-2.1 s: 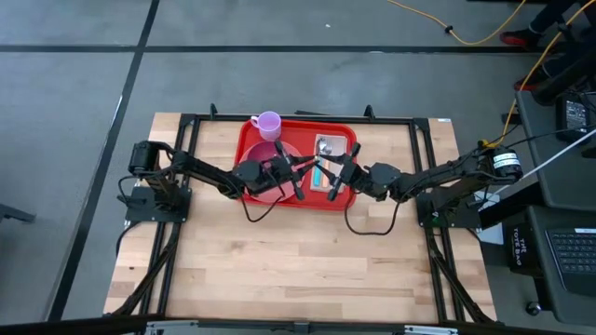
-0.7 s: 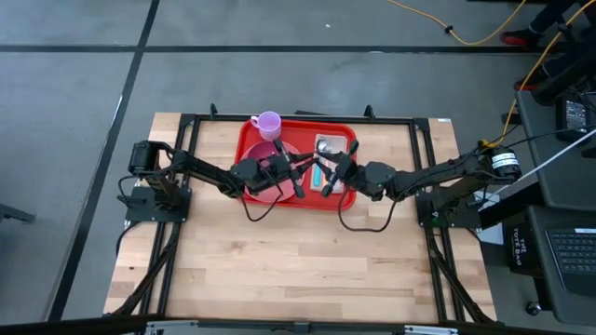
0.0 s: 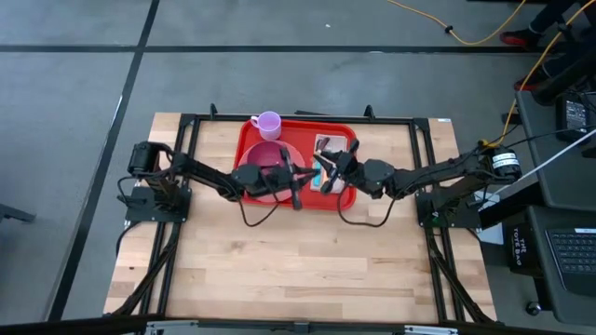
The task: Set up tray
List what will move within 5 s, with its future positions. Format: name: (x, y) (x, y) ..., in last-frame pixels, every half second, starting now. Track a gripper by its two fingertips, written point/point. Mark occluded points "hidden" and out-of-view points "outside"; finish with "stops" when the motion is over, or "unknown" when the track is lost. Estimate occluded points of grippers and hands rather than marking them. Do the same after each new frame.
knife with cream handle: (318, 158) (319, 161) (327, 163) (335, 166) (338, 166) (336, 163) stops
robot's left gripper: (320, 169)/(320, 170) (312, 176)/(312, 176) (284, 166)/(284, 166) (270, 170)/(270, 170) stops
robot's right gripper: (313, 155)/(315, 153) (314, 157)/(315, 154) (323, 168)/(324, 166) (333, 178)/(334, 176) (335, 177)/(336, 176) (334, 173)/(335, 173) stops

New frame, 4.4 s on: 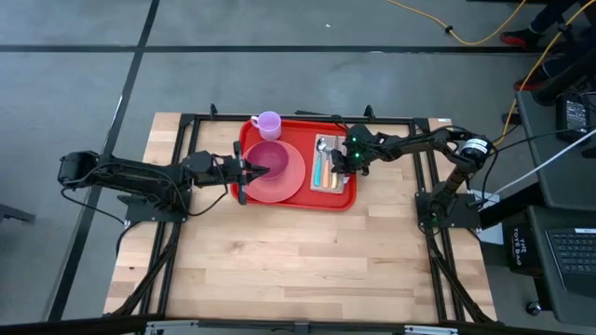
robot's right gripper: (331, 171)/(334, 172) (331, 171)/(334, 172) (331, 170)/(333, 172) (333, 170)/(336, 171) (333, 170)/(335, 171) (333, 169)/(336, 171) (332, 169)/(337, 171) (332, 170)/(336, 171) (333, 167)/(338, 169) (337, 162)/(341, 162) (358, 156)/(362, 155)

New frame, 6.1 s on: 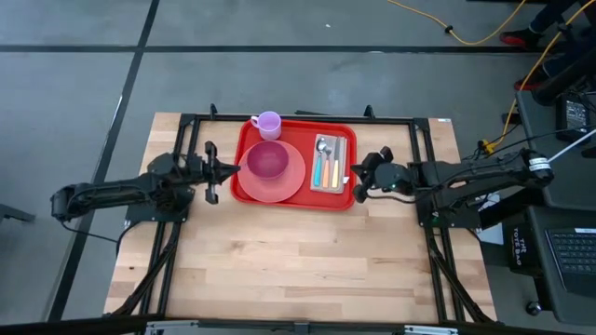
robot's right gripper: (351, 168)/(351, 168) (340, 167)/(340, 166) (345, 166)/(345, 165) (362, 170)/(362, 170) (371, 182)/(371, 181) (371, 199)/(370, 198) (372, 200)/(371, 199) (377, 216)/(376, 215) (387, 224)/(386, 223) stops

